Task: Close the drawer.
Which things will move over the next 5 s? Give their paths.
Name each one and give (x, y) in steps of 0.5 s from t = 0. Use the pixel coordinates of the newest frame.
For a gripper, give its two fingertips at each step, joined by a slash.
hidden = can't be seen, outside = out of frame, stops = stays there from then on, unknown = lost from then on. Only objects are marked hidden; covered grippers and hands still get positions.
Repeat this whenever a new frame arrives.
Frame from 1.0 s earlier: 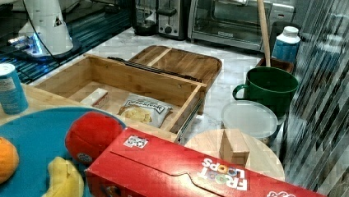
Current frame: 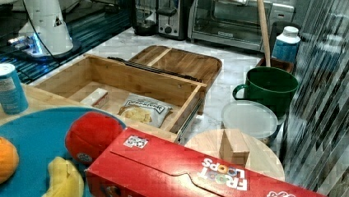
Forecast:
wooden drawer with black handle: (123, 98) (123, 98) (123, 98) (123, 98) (123, 98) (123, 98) (122, 99) (118, 102) (114, 105) (107, 111) (88, 129)
robot gripper: outside outside (182, 22)/(179, 21) (176, 31)/(174, 30) (168, 46)/(166, 44) (159, 60)/(157, 58) (153, 70)/(151, 68) (151, 74)/(149, 71) (150, 77)/(148, 75) (145, 83)/(143, 81) (129, 101)/(126, 98)

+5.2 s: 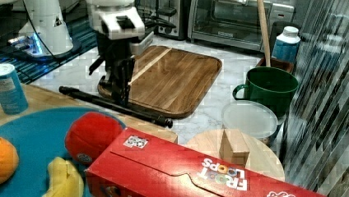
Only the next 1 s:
wooden drawer with black handle: (80, 136) (72, 144) (72, 144)
robot gripper: (123, 108)/(119, 105) (118, 115)/(114, 112) (119, 115)/(115, 112)

